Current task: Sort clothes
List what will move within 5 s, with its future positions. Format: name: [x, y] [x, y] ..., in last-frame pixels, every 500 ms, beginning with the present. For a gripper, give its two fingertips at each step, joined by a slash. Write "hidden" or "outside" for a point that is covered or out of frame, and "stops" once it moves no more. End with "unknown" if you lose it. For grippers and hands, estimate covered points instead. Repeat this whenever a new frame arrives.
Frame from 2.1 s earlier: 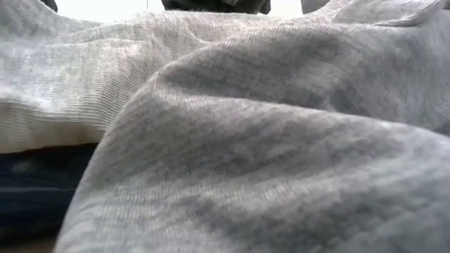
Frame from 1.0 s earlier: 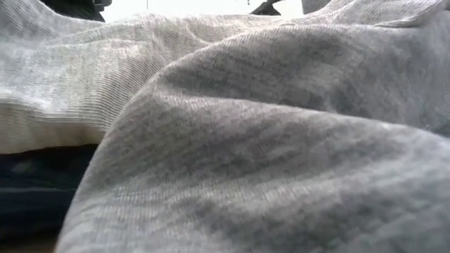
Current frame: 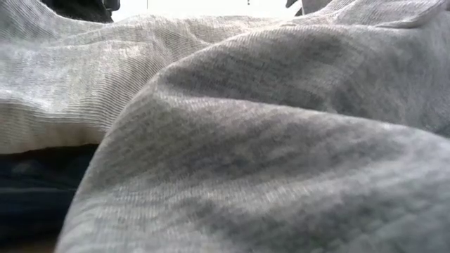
dark navy garment: hidden hidden hidden hidden [95, 13] [157, 12] [217, 14] [238, 26] hidden hidden hidden
left gripper: [77, 56]/[116, 53] [70, 70]/[105, 70] [70, 91]/[91, 91] [74, 88]/[81, 88] outside outside outside outside [238, 18]/[253, 15] [229, 24]/[241, 17] [209, 20]/[215, 13]

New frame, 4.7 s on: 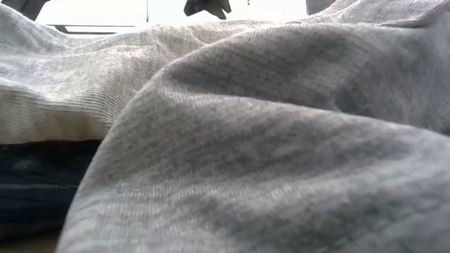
light gray ribbed garment: [144, 73] [144, 73] [144, 73] [144, 73] [145, 73] [151, 71] [155, 70] stops
left gripper: [225, 20]/[230, 12] [199, 20]/[205, 14] [154, 21]/[162, 16] [102, 21]/[111, 17] [76, 21]/[86, 16] [84, 23]/[96, 18] [86, 25]/[103, 19] [80, 25]/[106, 20] [75, 25]/[109, 20] [49, 11]/[78, 1] outside
right gripper: outside outside outside [277, 33]/[309, 40] [244, 60]/[282, 60] [263, 57]/[290, 57] [279, 54]/[301, 54] [289, 47]/[314, 47] [300, 40]/[328, 40] [309, 23]/[333, 30] [309, 18]/[330, 21]

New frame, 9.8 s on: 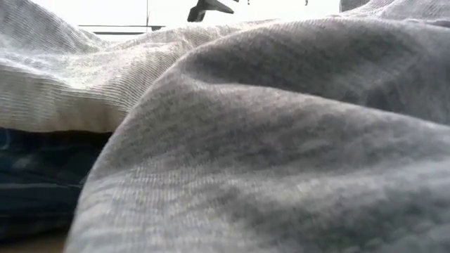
purple sock: hidden hidden hidden hidden hidden hidden hidden hidden [52, 10] [135, 10] [224, 9]

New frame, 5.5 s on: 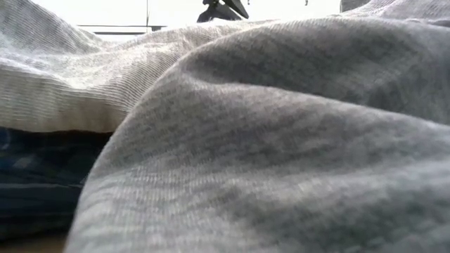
light gray ribbed garment: [155, 70] [155, 70] [155, 70] [155, 70] [167, 65] [231, 38] [295, 11] [282, 22] hidden hidden hidden
left gripper: [243, 22]/[248, 18] [219, 25]/[227, 20] outside [141, 19]/[149, 16] [69, 17]/[79, 14] [70, 18]/[80, 14] [72, 18]/[80, 14] [91, 4]/[113, 6] [100, 0]/[124, 3] [102, 0]/[125, 3] [99, 0]/[121, 3]
right gripper: outside outside outside outside [345, 25]/[359, 25] outside outside outside [287, 25]/[302, 27] [304, 11]/[330, 16] [328, 28]/[363, 31]

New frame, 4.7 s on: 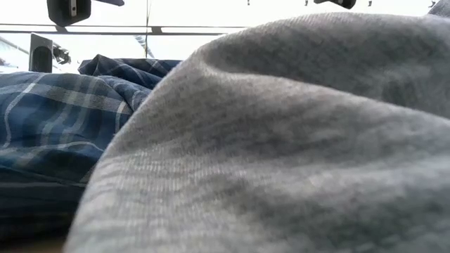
heather gray shirt: [290, 134] [290, 134] [297, 136] [338, 100] [305, 55] [297, 25] [275, 35] [275, 67] hidden hidden [276, 95]
left gripper: [102, 0]/[124, 4] [97, 0]/[118, 1] [89, 0]/[111, 0] [83, 0]/[100, 2] [93, 0]/[112, 2] [101, 0]/[121, 2] [105, 0]/[124, 3] [126, 10]/[132, 1] [127, 3]/[132, 0] [126, 8]/[130, 1] [124, 15]/[126, 2]
right gripper: [315, 2]/[348, 8] [337, 46]/[373, 46] [343, 84]/[361, 84] outside outside outside outside [269, 28]/[274, 29] [259, 76]/[267, 76] [262, 68]/[272, 73] [274, 36]/[285, 46]

